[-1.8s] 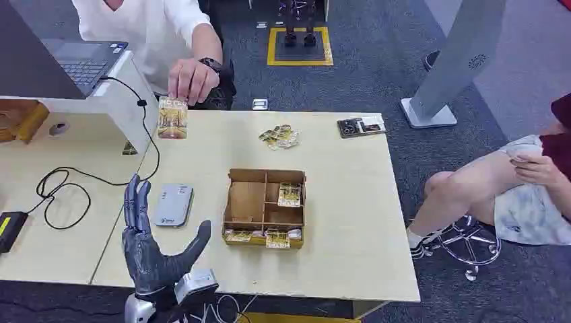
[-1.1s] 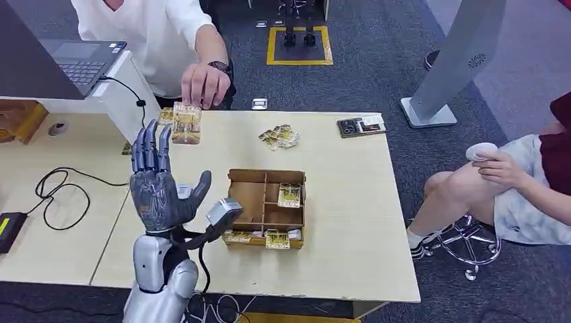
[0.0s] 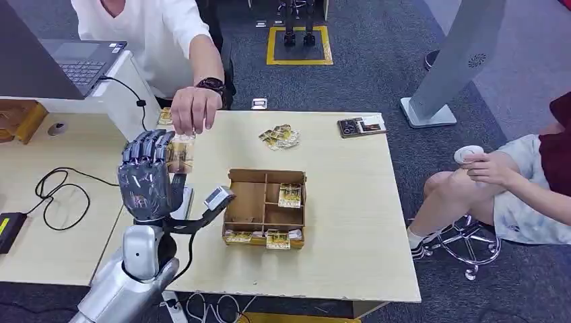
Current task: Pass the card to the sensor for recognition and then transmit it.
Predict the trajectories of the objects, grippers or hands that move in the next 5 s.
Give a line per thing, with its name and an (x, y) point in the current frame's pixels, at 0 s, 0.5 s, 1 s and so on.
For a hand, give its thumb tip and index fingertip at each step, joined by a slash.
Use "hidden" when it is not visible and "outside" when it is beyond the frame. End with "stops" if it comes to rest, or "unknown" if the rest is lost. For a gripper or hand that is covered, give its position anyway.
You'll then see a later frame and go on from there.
yellow metro card: (180, 153) (203, 162) (210, 160) (203, 160) (209, 170) (212, 183) (201, 192) (190, 195) (184, 196) (182, 196) (179, 195)
white card reader: (173, 205) hidden hidden (173, 205) (173, 205) (173, 205) (175, 205) (182, 203) stops
white computer mouse: (469, 154) (473, 154) (478, 153) (482, 156) (472, 169) (460, 181) (452, 189) (442, 192) (436, 196) (434, 200) (431, 203)
robot hand: (181, 171)/(170, 134) (203, 167)/(204, 158) (209, 165)/(209, 157) (201, 165)/(196, 156) (208, 174)/(198, 166) (209, 185)/(200, 178) (196, 194)/(189, 186) (188, 197)/(181, 188) (184, 198)/(176, 189) stops
human hand on the left: (179, 126)/(178, 133) (182, 134)/(186, 145) (171, 113)/(169, 124) (163, 108)/(161, 121) (160, 112)/(158, 124) (157, 125)/(159, 140) (155, 145)/(163, 163) (162, 167)/(173, 177) (164, 175)/(178, 184) (161, 175)/(178, 185) (159, 174)/(178, 186)
human hand on the right: (475, 154)/(464, 158) (479, 155)/(468, 159) (485, 148)/(470, 158) (486, 150)/(470, 160) (472, 164)/(460, 174) (463, 178)/(449, 186) (460, 185)/(442, 194) (444, 187)/(433, 198) (436, 189)/(428, 202) (432, 193)/(426, 205) (428, 196)/(424, 209)

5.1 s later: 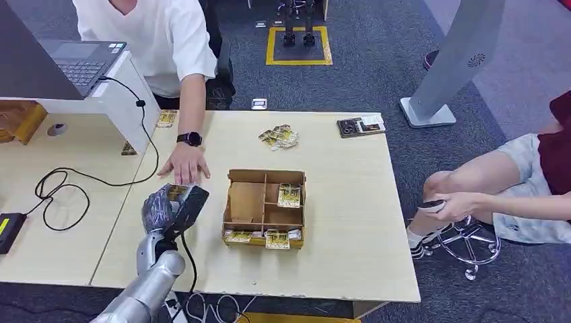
yellow metro card: (175, 195) (154, 193) (139, 197) (153, 186) (167, 176) (181, 169) (189, 146) (168, 120) (166, 119) hidden hidden
white computer mouse: (432, 206) (441, 222) (455, 226) (452, 186) (449, 162) (445, 163) (460, 158) (501, 155) (527, 160) (543, 151) (532, 150)
robot hand: (176, 196)/(169, 187) (156, 196)/(146, 187) (143, 199)/(130, 191) (154, 188)/(139, 181) (167, 180)/(153, 171) (183, 174)/(173, 160) (198, 179)/(168, 138) (205, 177)/(163, 137) (212, 195)/(168, 153) (228, 223)/(195, 180) (246, 246)/(231, 204)
human hand on the left: (159, 174)/(178, 186) (161, 174)/(177, 185) (160, 171)/(175, 183) (156, 157)/(165, 167) (163, 150)/(167, 159) (183, 154)/(187, 160) (199, 143)/(200, 148) (160, 121)/(164, 128) (159, 115)/(161, 127) stops
human hand on the right: (431, 198)/(425, 211) (441, 213)/(435, 230) (452, 217)/(444, 233) (454, 177)/(443, 191) (454, 154)/(439, 166) (450, 155)/(434, 167) (465, 151)/(447, 162) (498, 155)/(488, 157) (525, 161)/(513, 159) (543, 152)/(532, 150) (533, 151)/(521, 148)

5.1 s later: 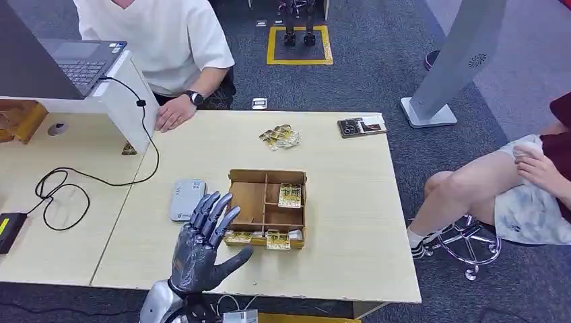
white computer mouse: (528, 150) (517, 147) (510, 142) (507, 142) (504, 145) (498, 150) (492, 153) (489, 156) (490, 158) stops
robot hand: (250, 251)/(238, 209) (256, 254)/(253, 212) (270, 259)/(284, 223) (274, 254)/(290, 219) (271, 250)/(287, 213) (268, 246)/(282, 209) (264, 241)/(276, 205) (258, 239)/(271, 202) (253, 237)/(267, 197) (248, 235)/(259, 193) (245, 234)/(255, 201)
human hand on the right: (530, 151)/(517, 148) (518, 145)/(505, 144) (513, 142)/(499, 141) (512, 141)/(497, 142) (508, 144)/(493, 146) (502, 148)/(488, 151) (497, 151)/(483, 155) (493, 154)/(479, 157) (494, 156)/(480, 159) (495, 158)/(482, 163) (494, 159)/(480, 165)

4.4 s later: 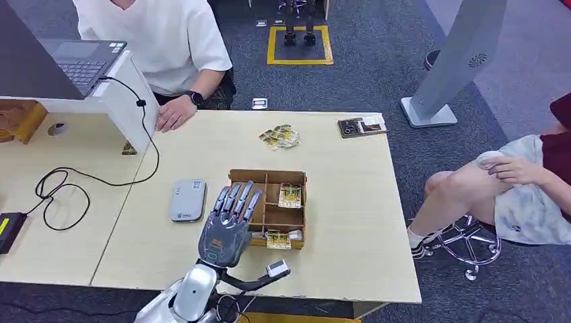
white computer mouse: (491, 160) (490, 162) (489, 164) (489, 163) (494, 157) (497, 156) (500, 157) (503, 158) (507, 159) (503, 163) (501, 166)
robot hand: (249, 235)/(260, 192) (245, 234)/(256, 200) (242, 233)/(252, 209) (239, 232)/(249, 215) (238, 232)/(249, 214) (239, 231)/(248, 215) (242, 231)/(248, 210) (245, 232)/(250, 200) (248, 232)/(251, 190) (242, 234)/(250, 196) (238, 236)/(249, 200)
human hand on the right: (495, 158)/(482, 162) (494, 159)/(480, 165) (493, 161)/(479, 167) (494, 160)/(479, 167) (498, 157)/(484, 161) (501, 156)/(487, 158) (504, 156)/(489, 157) (507, 156)/(492, 158) (509, 157)/(495, 159) (505, 161)/(490, 163) (502, 164)/(487, 166)

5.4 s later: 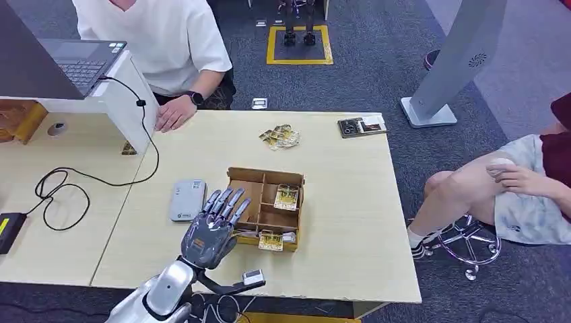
yellow metro card: (233, 233) (233, 233) (233, 233) (233, 233) (235, 231) (239, 220) (244, 208) (232, 181) (222, 154) (221, 147) (222, 153)
white computer mouse: (501, 167) (500, 172) (501, 172) (501, 171) (503, 168) (508, 154) (514, 141) (486, 132) (459, 130) (452, 137) (459, 139)
robot hand: (236, 238)/(248, 201) (231, 239)/(244, 200) (227, 239)/(241, 201) (228, 237)/(237, 219) (228, 235)/(235, 224) (231, 225)/(236, 215) (234, 215)/(238, 207) (224, 187)/(227, 180) (216, 160)/(216, 152) (215, 153)/(215, 145) (219, 168)/(218, 146)
human hand on the left: (160, 113)/(157, 128) (160, 113)/(157, 128) (160, 113)/(157, 128) (160, 113)/(157, 128) (160, 113)/(157, 128) (160, 104)/(159, 121) (160, 95)/(161, 114) (182, 95)/(184, 118) (208, 109)/(208, 134) (223, 130)/(220, 153) (222, 137)/(219, 153)
human hand on the right: (502, 165)/(488, 169) (502, 170)/(488, 174) (504, 170)/(490, 174) (503, 169)/(489, 174) (507, 166)/(492, 171) (514, 153)/(499, 157) (521, 141)/(506, 143) (492, 132)/(478, 133) (465, 130)/(451, 132) (458, 136)/(444, 140) (465, 139)/(451, 142)

